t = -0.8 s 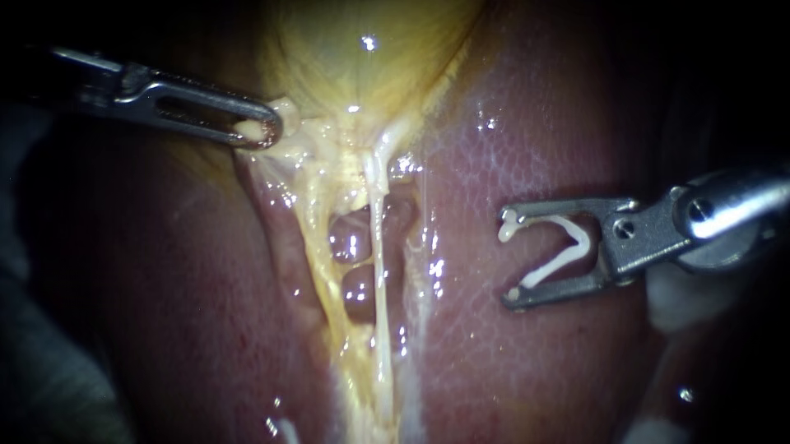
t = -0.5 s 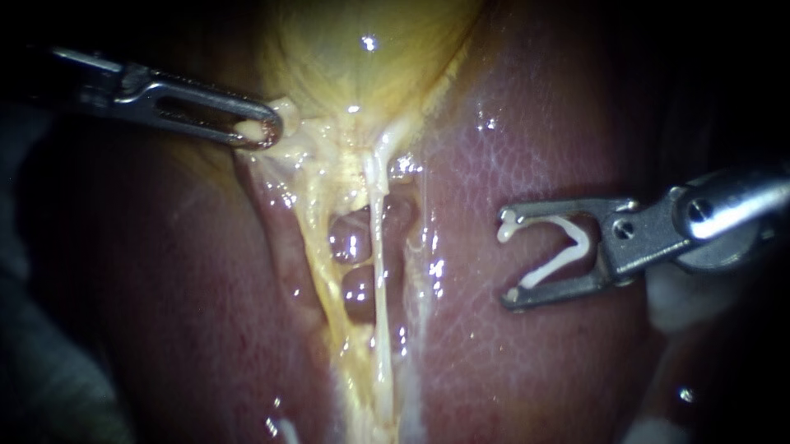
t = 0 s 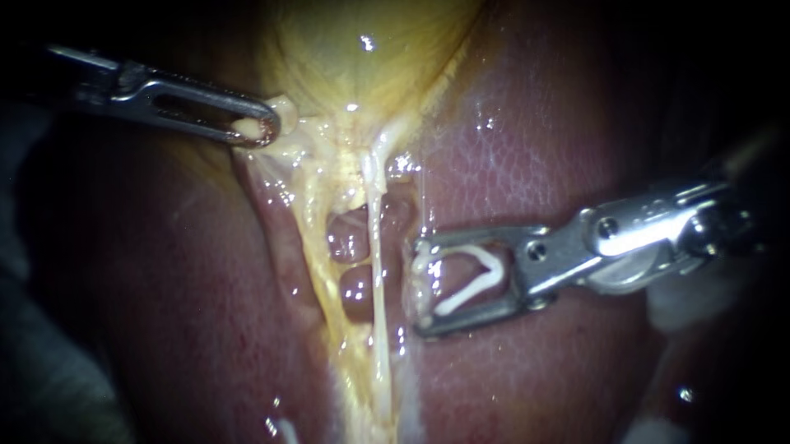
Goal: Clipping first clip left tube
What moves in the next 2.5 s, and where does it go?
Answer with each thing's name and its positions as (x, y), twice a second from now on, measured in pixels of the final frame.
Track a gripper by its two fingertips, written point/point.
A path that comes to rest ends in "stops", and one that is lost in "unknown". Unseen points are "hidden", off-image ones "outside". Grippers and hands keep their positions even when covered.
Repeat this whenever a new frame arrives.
white surgical clip: (460, 280) (395, 294) (380, 291) (343, 296) (318, 324) (318, 342)
right gripper: (416, 245)/(420, 329) (358, 265)/(355, 338) (342, 269)/(339, 333) (302, 275)/(296, 332) (280, 300)/(274, 368) (277, 330)/(277, 383)

